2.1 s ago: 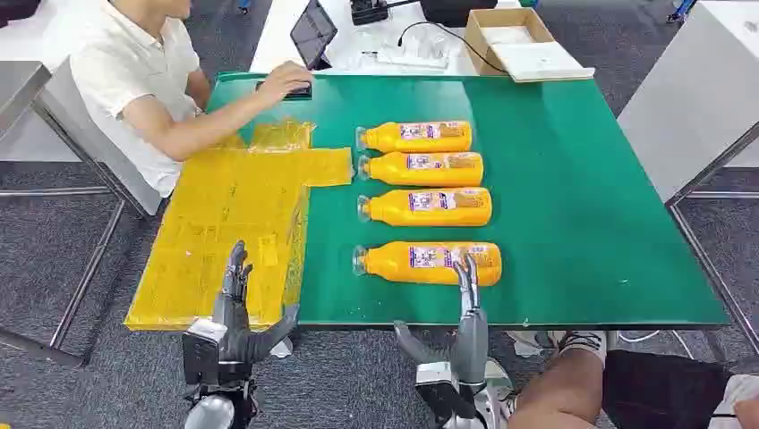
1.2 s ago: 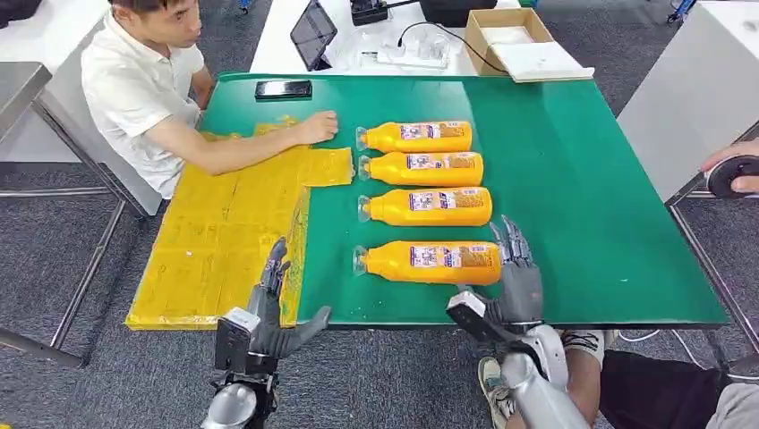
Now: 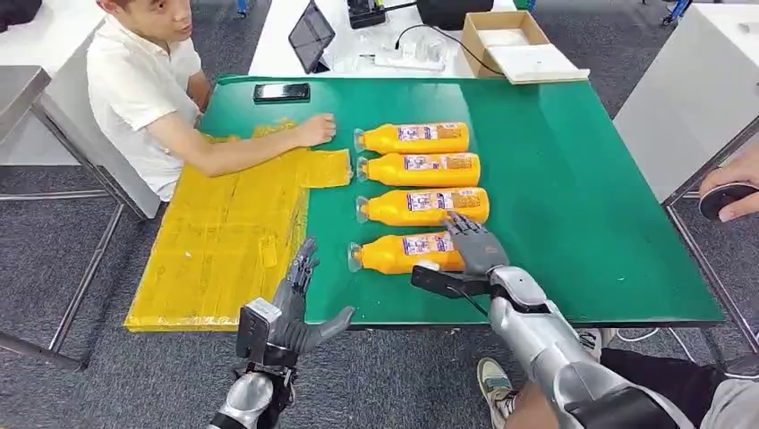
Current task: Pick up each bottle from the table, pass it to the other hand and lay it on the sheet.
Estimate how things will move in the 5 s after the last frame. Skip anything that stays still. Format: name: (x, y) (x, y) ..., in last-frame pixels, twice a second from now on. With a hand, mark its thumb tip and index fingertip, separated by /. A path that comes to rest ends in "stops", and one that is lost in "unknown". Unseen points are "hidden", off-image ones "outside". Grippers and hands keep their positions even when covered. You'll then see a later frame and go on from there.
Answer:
orange detergent bottle: (422, 251) (423, 249) (416, 247) (406, 244) (376, 250) (313, 267) (298, 276) (290, 280) (293, 280) (295, 276) (282, 253)
round black and white device: (728, 200) (740, 197) hidden hidden hidden hidden hidden hidden hidden hidden (734, 358)
left robot hand: (351, 308)/(311, 239) (353, 311)/(315, 239) (340, 308)/(297, 241) (323, 304)/(274, 242) (321, 303)/(267, 241) (339, 306)/(285, 238) (341, 302)/(295, 231) (330, 292)/(292, 228) (327, 291)/(303, 245) (325, 291)/(303, 242) (299, 280)/(279, 222)
right robot hand: (429, 268)/(445, 219) (439, 269)/(446, 227) (432, 273)/(443, 229) (421, 279)/(439, 230) (396, 289)/(411, 234) (353, 307)/(346, 245) (341, 315)/(328, 254) (331, 323)/(318, 260) (329, 327)/(323, 259) (327, 336)/(336, 251) (350, 338)/(355, 250)
human hand on the right: (720, 214)/(700, 191) (743, 208)/(713, 194) (750, 221)/(727, 210) (753, 240)/(741, 229) (755, 251)/(750, 241) outside outside outside outside outside (755, 341)/(703, 357)

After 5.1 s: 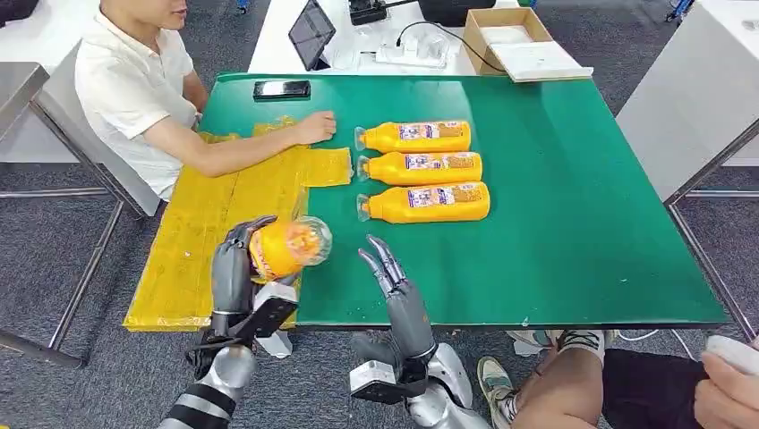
orange detergent bottle: (280, 249) (278, 245) (276, 242) (274, 245) (272, 251) (277, 251) (285, 249) (285, 249) (282, 242) (272, 205) (266, 168)
orange detergent bottle: (427, 204) (427, 204) (427, 204) (427, 204) (427, 204) (427, 204) (427, 204) (445, 237) (459, 264) stops
round black and white device: (734, 358) (693, 364) (651, 371) (651, 371) (680, 367) hidden hidden hidden hidden hidden (742, 155)
left robot hand: (294, 277)/(274, 218) (296, 270)/(281, 217) (298, 263)/(289, 215) (300, 264)/(293, 219) (302, 271)/(294, 226) (311, 268)/(295, 216) (323, 262)/(295, 203) (300, 260)/(252, 196) (281, 259)/(216, 192) (275, 263)/(208, 197) (272, 267)/(205, 202)
right robot hand: (355, 339)/(359, 250) (358, 333)/(362, 246) (361, 327)/(365, 242) (365, 323)/(369, 241) (368, 319)/(373, 242) (373, 321)/(379, 244) (377, 324)/(385, 247) (386, 322)/(407, 247) (400, 318)/(430, 246) (433, 303)/(462, 238) (461, 289)/(489, 232)
human hand on the left: (328, 116)/(336, 124) (328, 117)/(335, 125) (327, 118)/(335, 126) (326, 118)/(334, 127) (326, 118)/(334, 127) (327, 114)/(335, 123) (328, 109)/(336, 117) (365, 184)/(374, 200) (387, 238)/(394, 259) (349, 204)/(343, 225) (319, 168)/(304, 189)
human hand on the right: (755, 341)/(703, 357) (708, 348)/(661, 366) (661, 355)/(618, 374) (664, 354)/(615, 371) (701, 347)/(638, 360) outside outside outside outside outside (733, 166)/(721, 147)

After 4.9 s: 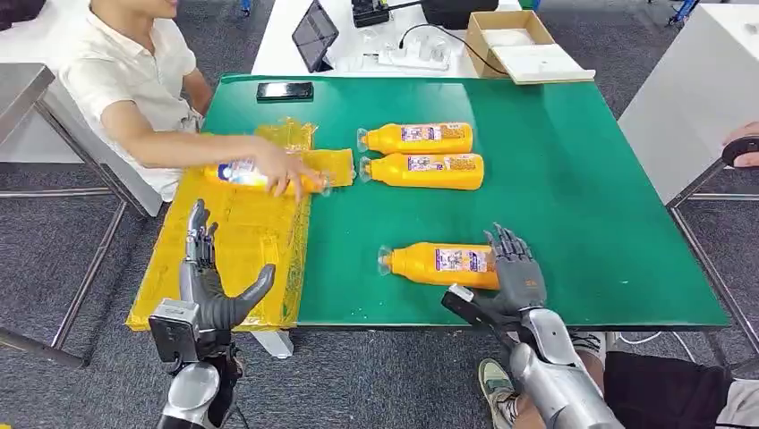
orange detergent bottle: (263, 177) (277, 136) (281, 125) stops
orange detergent bottle: (453, 264) (456, 256) (440, 258) (434, 259) (430, 245) (427, 226) (399, 225) (336, 252) (273, 279) (261, 266) (250, 254)
round black and white device: (744, 152) (737, 168) (735, 168) hidden hidden hidden hidden hidden hidden hidden hidden
left robot hand: (270, 265)/(200, 200) (278, 271)/(224, 208) (280, 265)/(226, 205) (279, 269)/(224, 210) (283, 278)/(232, 218) (288, 288)/(241, 226) (296, 293)/(253, 228) (308, 292)/(267, 219) (319, 290)/(282, 210) (306, 277)/(259, 219) (293, 264)/(236, 229)
right robot hand: (459, 292)/(487, 232) (467, 279)/(495, 230) (465, 280)/(478, 237) (462, 285)/(471, 241) (453, 277)/(471, 231) (444, 266)/(472, 217) (418, 267)/(448, 214) (369, 287)/(387, 227) (320, 307)/(326, 241) (327, 317)/(329, 250) (334, 327)/(332, 260)
human hand on the left: (318, 178)/(301, 198) (324, 129)/(314, 151) (328, 147)/(332, 158) (329, 154)/(337, 162) stops
human hand on the right: (734, 162)/(723, 143) (727, 178)/(713, 161) (730, 176)/(710, 161) (750, 159)/(745, 132) outside outside outside outside outside outside outside

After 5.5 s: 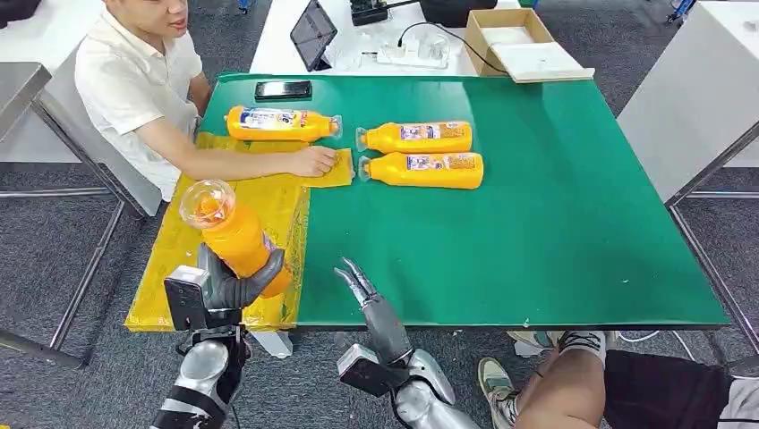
orange detergent bottle: (238, 242) (244, 230) (258, 239) (253, 248) (254, 250) (255, 251) (255, 251) (255, 251) (260, 224) (266, 191) (273, 157)
orange detergent bottle: (423, 169) (423, 169) (423, 169) (423, 169) (423, 169) (423, 169) (427, 192) (437, 248) stops
round black and white device: hidden (682, 348) (630, 355) (660, 349) (711, 341) (728, 348) hidden (735, 160) (718, 169) (695, 180) (673, 191)
left robot hand: (280, 251)/(213, 238) (276, 247)/(216, 212) (280, 262)/(261, 214) (285, 267)/(273, 219) (297, 264)/(285, 211) (307, 260)/(288, 202) (298, 266)/(264, 203) (284, 282)/(233, 219) (291, 283)/(239, 218) (302, 280)/(254, 213) (314, 277)/(270, 208)
right robot hand: (340, 338)/(336, 269) (357, 329)/(361, 261) (387, 311)/(396, 242) (391, 308)/(399, 240) (397, 305)/(406, 240) (402, 304)/(411, 242) (412, 304)/(426, 242) (438, 301)/(467, 238) (449, 294)/(475, 236) (455, 286)/(473, 235) (461, 278)/(472, 234)
human hand on the left: (331, 150)/(338, 159) (328, 150)/(336, 159) (329, 150)/(336, 159) (330, 152)/(337, 161) (330, 154)/(337, 162) (350, 153)/(353, 164) (384, 172)/(382, 189) (393, 225)/(390, 243) (372, 225)/(370, 240) (343, 211)/(344, 224) (314, 197)/(318, 207)
human hand on the right: outside (721, 353)/(646, 348) (651, 348)/(597, 360) (678, 332)/(620, 348) (736, 322)/(666, 327) (755, 332)/(688, 331) outside (731, 173)/(702, 150) (713, 181)/(687, 161) (691, 191)/(669, 173) (669, 202)/(650, 186)

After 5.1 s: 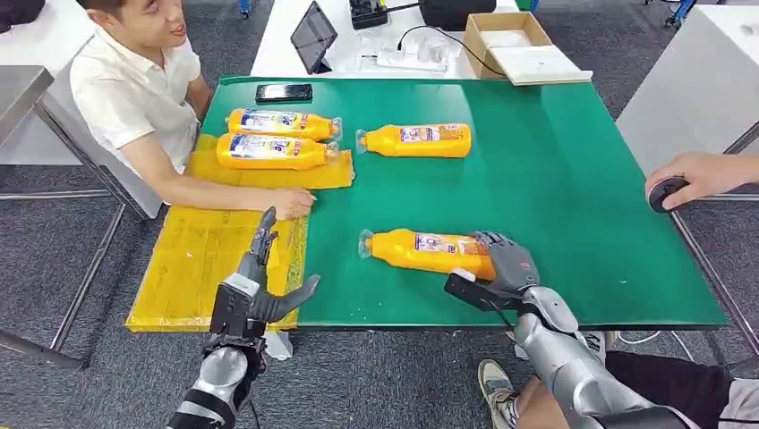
orange detergent bottle: (435, 252) (432, 256) (443, 235) (423, 228) (377, 242) (253, 299) (241, 293) (240, 286) (258, 285) (291, 285) (293, 266)
round black and white device: (669, 193) (732, 215) hidden hidden hidden hidden hidden hidden hidden hidden (665, 398)
left robot hand: (317, 276)/(273, 207) (315, 275)/(270, 207) (299, 288)/(252, 227) (303, 310)/(259, 244) (326, 333)/(288, 252) (332, 324)/(298, 233) (320, 317)/(288, 242) (313, 314)/(286, 258) (309, 313)/(276, 260) (308, 313)/(266, 259) (290, 300)/(271, 243)
right robot hand: (463, 276)/(472, 233) (461, 280)/(468, 237) (454, 276)/(485, 236) (430, 279)/(473, 237) (395, 293)/(431, 242) (318, 347)/(324, 270) (306, 347)/(311, 269) (295, 355)/(310, 272) (306, 368)/(328, 283) (343, 368)/(353, 290) (365, 353)/(379, 276)
human hand on the right: (664, 204)/(646, 188) (733, 213)/(719, 203) outside outside outside outside outside outside outside outside (670, 375)/(625, 397)

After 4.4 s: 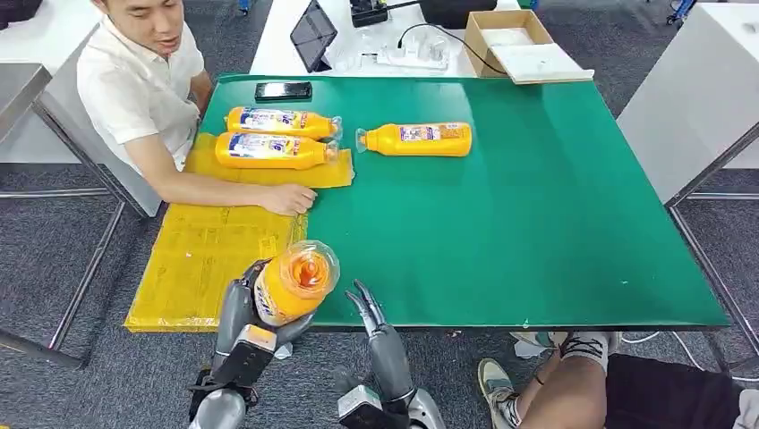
orange detergent bottle: (289, 288) (296, 271) (276, 248) (262, 240) (262, 244) (264, 247) (264, 247) (264, 247) (264, 247) (264, 247) (253, 172)
orange detergent bottle: (417, 139) (417, 139) (417, 139) (417, 139) (417, 139) (417, 139) (417, 139) (428, 176) (443, 242) (439, 268) (439, 262)
round black and white device: hidden (678, 401) (626, 392) (633, 382) (696, 361) (746, 341) hidden hidden hidden (745, 141) (719, 143)
left robot hand: (312, 314)/(263, 262) (293, 307)/(276, 248) (277, 276)/(255, 228) (264, 263)/(248, 220) (268, 268)/(256, 218) (288, 271)/(285, 208) (293, 250)/(275, 192) (274, 218)/(223, 150) (266, 234)/(207, 161) (260, 279)/(192, 201) (285, 292)/(217, 210)
right robot hand: (339, 371)/(347, 293) (359, 356)/(375, 277) (380, 346)/(392, 272) (387, 341)/(400, 270) (391, 339)/(404, 269) (395, 338)/(408, 269) (397, 338)/(410, 270) (397, 340)/(410, 273) (395, 344)/(414, 274) (389, 353)/(422, 279) (476, 284)/(491, 219)
human hand on the left: (310, 190)/(314, 199) (310, 190)/(314, 199) (309, 190)/(314, 200) (308, 191)/(313, 201) (309, 192)/(314, 201) (311, 191)/(315, 200) (326, 172)/(325, 185) (392, 166)/(378, 182) (380, 230)/(365, 245) (311, 242)/(298, 260) (301, 155)/(287, 178)
human hand on the right: outside (683, 376)/(637, 397) (635, 375)/(592, 397) (650, 369)/(595, 386) (719, 342)/(652, 353) (755, 313)/(716, 319) outside outside outside (747, 153)/(722, 128) (709, 155)/(688, 134)

